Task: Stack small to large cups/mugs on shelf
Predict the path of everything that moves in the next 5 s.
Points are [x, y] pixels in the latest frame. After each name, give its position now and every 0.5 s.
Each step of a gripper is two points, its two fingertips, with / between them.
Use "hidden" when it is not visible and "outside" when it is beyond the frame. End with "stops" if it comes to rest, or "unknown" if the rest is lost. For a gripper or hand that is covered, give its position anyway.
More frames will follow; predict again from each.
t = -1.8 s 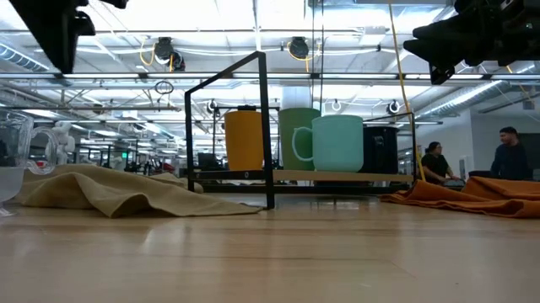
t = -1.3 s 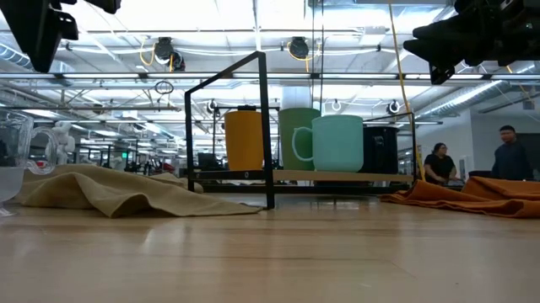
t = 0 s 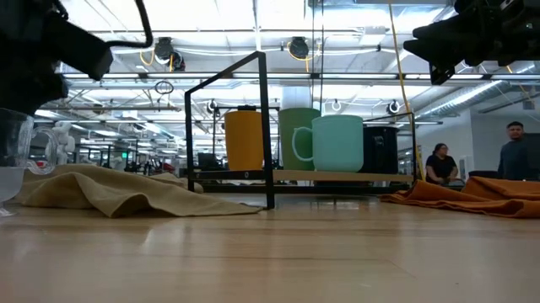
clear glass mug: [15, 158] [12, 158] [6, 153] [3, 131] [30, 58] [138, 18] [199, 24] [238, 42] [258, 66] [267, 82] [277, 99]
robot's left gripper: [17, 148]/outside [3, 158]/outside outside outside [27, 67]/[27, 67] [138, 20]/[138, 20] [195, 24]/[195, 24] [240, 40]/[240, 40] [261, 67]/[261, 67] [277, 64]/[277, 64] [279, 95]/[279, 95]

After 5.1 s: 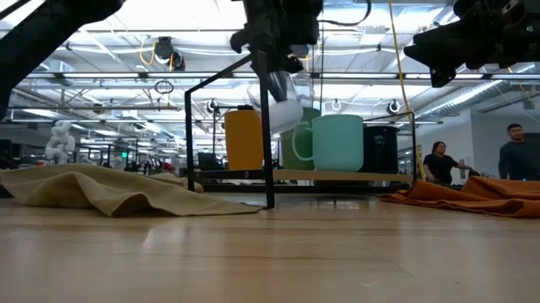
clear glass mug: [278, 103] [280, 120] [278, 134] [278, 135] [279, 137] [280, 139] stops
robot's left gripper: [280, 98]/[280, 98] [280, 116]/[280, 116] [278, 125]/[278, 125] [280, 126]/[280, 126] [279, 137]/[279, 136] [283, 139]/[281, 138] [277, 139]/[271, 139] [284, 118]/[276, 118] [280, 55]/[273, 50] outside outside
robot's right gripper: [414, 40]/[406, 50] [414, 43]/[406, 52] [414, 44]/[406, 53] [414, 44]/[406, 53] [414, 44]/[406, 53] [414, 44]/[406, 53] [414, 44]/[406, 53] [414, 44]/[406, 53] [414, 43]/[406, 53] [415, 19]/[407, 29] [426, 2]/[418, 13]

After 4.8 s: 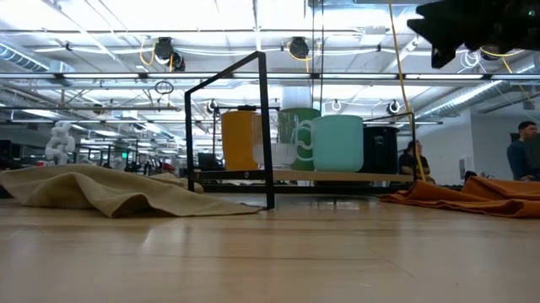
robot's left gripper: outside outside outside outside [77, 9]/[78, 0] [113, 32]/[116, 24] [141, 73]/[143, 67] [146, 94]/[147, 89] [146, 104]/[147, 100] [146, 99]/[142, 93] [142, 97]/[135, 90]
robot's right gripper: [417, 13]/[408, 24] outside/[451, 1] [463, 2]/[457, 10] [461, 2]/[456, 10] [458, 8]/[453, 16] [457, 4]/[452, 12] [457, 4]/[452, 13] [457, 1]/[452, 10] outside/[452, 8] [453, 5]/[448, 14] [450, 9]/[446, 18]

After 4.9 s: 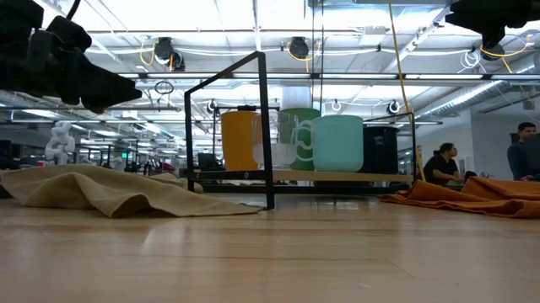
robot's left gripper: [142, 95]/[134, 87] [141, 99]/[133, 91] [141, 100]/[134, 90] [142, 100]/[135, 91] [142, 99]/[135, 91] [141, 100]/[135, 90] [141, 100]/[134, 90] [139, 97]/[128, 86] [135, 81]/[125, 74] [124, 62]/[108, 52] [132, 69]/[120, 61]
robot's right gripper: [450, 9]/[446, 18] [456, 5]/[450, 15] [460, 2]/[453, 13] [435, 16]/[425, 28] [427, 39]/[418, 50] [431, 65]/[422, 73] [425, 81]/[418, 88] stops

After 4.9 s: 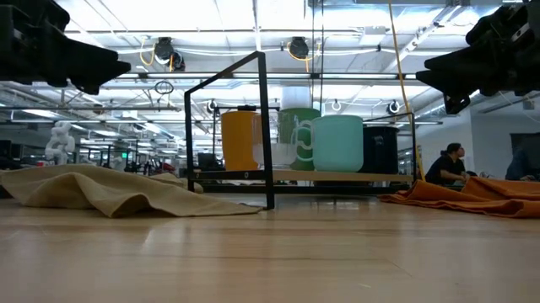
robot's left gripper: [130, 67]/[117, 59] [138, 78]/[128, 70] [138, 81]/[126, 72] [140, 87]/[129, 78] [136, 85]/[135, 84] [133, 82]/[133, 82] stops

